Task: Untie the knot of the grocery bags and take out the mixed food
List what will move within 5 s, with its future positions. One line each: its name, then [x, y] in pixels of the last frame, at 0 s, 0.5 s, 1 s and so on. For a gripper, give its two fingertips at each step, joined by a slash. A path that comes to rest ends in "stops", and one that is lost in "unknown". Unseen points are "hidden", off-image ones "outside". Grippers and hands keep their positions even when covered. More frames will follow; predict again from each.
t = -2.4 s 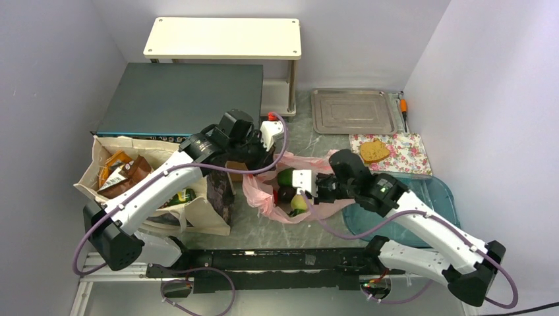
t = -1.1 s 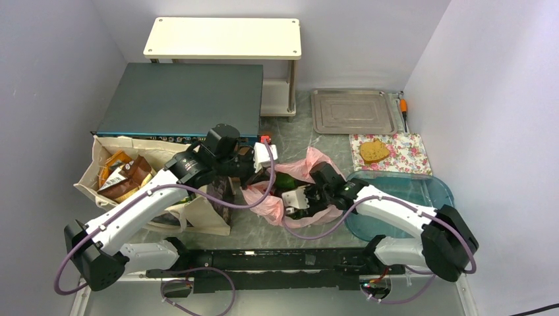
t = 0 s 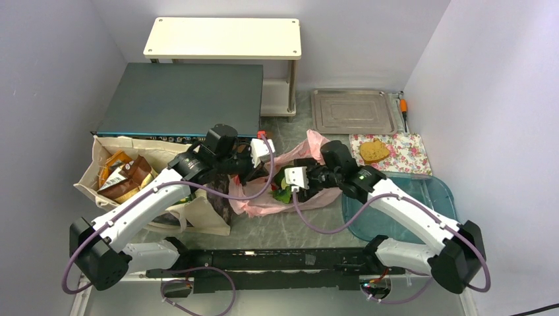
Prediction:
white radish with green leaves: [286, 188] [283, 174] [292, 134] [343, 94] [372, 156] [383, 193] [388, 189] [391, 203] [397, 207] stops
robot's right gripper: [295, 190]/[293, 170] [288, 182]/[290, 160] [284, 149]/[292, 126] [331, 89]/[352, 68] [360, 164]/[379, 153] [372, 209]/[385, 194] [385, 200]/[396, 184] [376, 172]/[392, 149] [316, 167]/[316, 161] [302, 193]/[302, 191] [290, 191]/[292, 174]

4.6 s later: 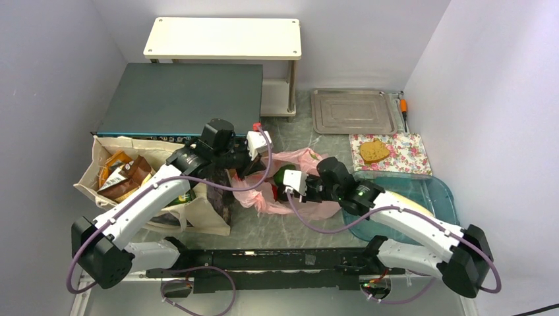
pink plastic grocery bag: [288, 183] [287, 182] [287, 177] [284, 173] [287, 186] [289, 192] [288, 189] [290, 182] [296, 181] stops
green bell pepper: [285, 175] hidden hidden hidden hidden [289, 199] [291, 193] [301, 173] [341, 139] hidden [359, 201]
dark purple round fruit: [286, 192] [284, 192] [281, 191] [279, 191] [284, 203] hidden [285, 204] stops
robot's left gripper: [265, 168]/[265, 168] [268, 171]/[268, 171] [269, 172]/[269, 172] [268, 172]/[268, 172] [270, 177]/[270, 177] [273, 188]/[273, 188] [269, 182]/[269, 182] [269, 177]/[269, 177] [271, 174]/[271, 174] stops
robot's right gripper: [298, 190]/[299, 186] [290, 189]/[293, 170] [288, 188]/[288, 166] [287, 185]/[284, 167] [305, 206]/[303, 186] [298, 207]/[295, 189] [295, 197]/[294, 180] [296, 187]/[300, 166] [339, 152]/[354, 138] [368, 189]/[382, 179] [363, 198]/[382, 182]

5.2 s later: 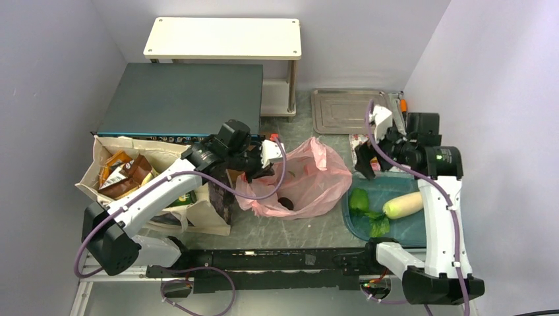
pink plastic grocery bag: [297, 181] [291, 202] [289, 190] [289, 184] [295, 189] [297, 189] [295, 185] [296, 185] [296, 183] stops
dark purple round fruit: [286, 204] [282, 207] [282, 189] [282, 174] [295, 183] [293, 182] [293, 182] hidden hidden hidden hidden
robot's left gripper: [274, 174]/[274, 174] [282, 171]/[282, 171] [278, 163]/[278, 163] [280, 173]/[280, 173] [282, 176]/[282, 176] [288, 171]/[288, 171] [287, 167]/[287, 167] stops
robot's right gripper: [356, 167]/[376, 150] [307, 170]/[316, 145] [315, 186]/[315, 185] [315, 169]/[315, 169] [308, 170]/[320, 144] [298, 189]/[299, 182] [300, 197]/[301, 187] [293, 197]/[300, 175] [295, 193]/[305, 171] [288, 189]/[295, 168] [290, 191]/[295, 175]

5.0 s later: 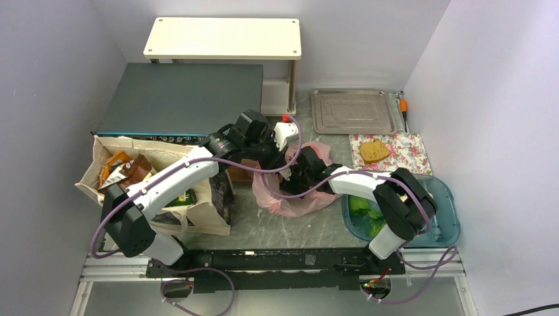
pink plastic grocery bag: [294, 181] [299, 181] [303, 185] [305, 188] [302, 186] [301, 185] [299, 185] [298, 185] [297, 185] [295, 184] [293, 193]
dark purple round fruit: hidden hidden [296, 189] [299, 166] [328, 107] hidden hidden [344, 115] [344, 115] hidden [344, 115]
red apple: hidden hidden [293, 188] [289, 184] [285, 181] [284, 181] [280, 181] [279, 181] [279, 181] [279, 182] [281, 188]
robot's left gripper: [286, 165]/[286, 165] [290, 161]/[290, 161] [293, 158]/[293, 158] [285, 164]/[285, 164] [277, 162]/[277, 162] [274, 159]/[274, 159] [270, 162]/[270, 162] [270, 162]/[270, 162] [270, 163]/[270, 163] [269, 169]/[269, 169] [276, 181]/[276, 181]
robot's right gripper: [291, 191]/[295, 176] [297, 196]/[302, 180] [299, 207]/[302, 189] [292, 188]/[296, 169] [312, 115]/[328, 96] [339, 95]/[354, 89] [339, 107]/[352, 102] [336, 120]/[353, 113] [334, 111]/[353, 104] [303, 172]/[304, 167] [296, 199]/[296, 197]

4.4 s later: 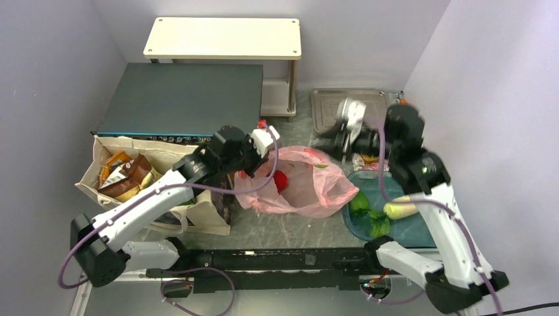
pink plastic grocery bag: [295, 182] [293, 191] [293, 188] [290, 187] [287, 189] [284, 191] [281, 193] [283, 193] [279, 196] [273, 198] [263, 197]
robot's left gripper: [268, 160]/[268, 160] [275, 180]/[275, 180] [275, 185]/[275, 185] [276, 189]/[276, 189] [274, 196]/[274, 196] [269, 203]/[269, 203] [267, 203]/[267, 203] [278, 202]/[278, 202] [276, 215]/[276, 215] [272, 220]/[272, 220] [269, 221]/[269, 221]
robot's right gripper: [311, 145]/[314, 137] [297, 201]/[297, 200] [283, 194]/[291, 175] [279, 204]/[286, 179] [274, 206]/[278, 181] [272, 210]/[272, 193] [270, 193]/[271, 186] [270, 205]/[273, 181] [268, 220]/[268, 194] [260, 218]/[262, 192] [248, 220]/[246, 195]

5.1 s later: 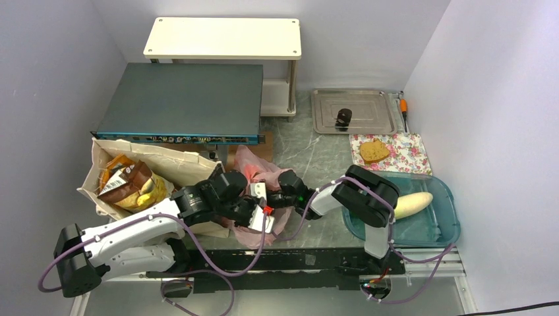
pink plastic grocery bag: [261, 196] [266, 198] [276, 197] [281, 199] [284, 196] [286, 192] [287, 187] [283, 187] [287, 198] [294, 198] [299, 197]
red apple: hidden hidden hidden [285, 206] [283, 206] [284, 200] [286, 187] [295, 176] [318, 111] [343, 97] [361, 91]
robot's left gripper: [268, 222]/[268, 222] [265, 222]/[265, 222] [263, 218]/[263, 218] [253, 217]/[253, 217] [249, 209]/[249, 209] [259, 191]/[259, 191] [263, 186]/[263, 186] [260, 190]/[260, 190] [257, 197]/[257, 197] [282, 194]/[282, 194] [289, 183]/[289, 183]
robot's right gripper: [246, 221]/[244, 197] [254, 216]/[254, 200] [270, 214]/[270, 197] [283, 212]/[285, 195] [286, 216]/[288, 198] [286, 208]/[288, 189] [287, 197]/[292, 178] [295, 187]/[301, 168] [306, 125]/[321, 109] [359, 84]/[374, 82] [357, 101]/[371, 99]

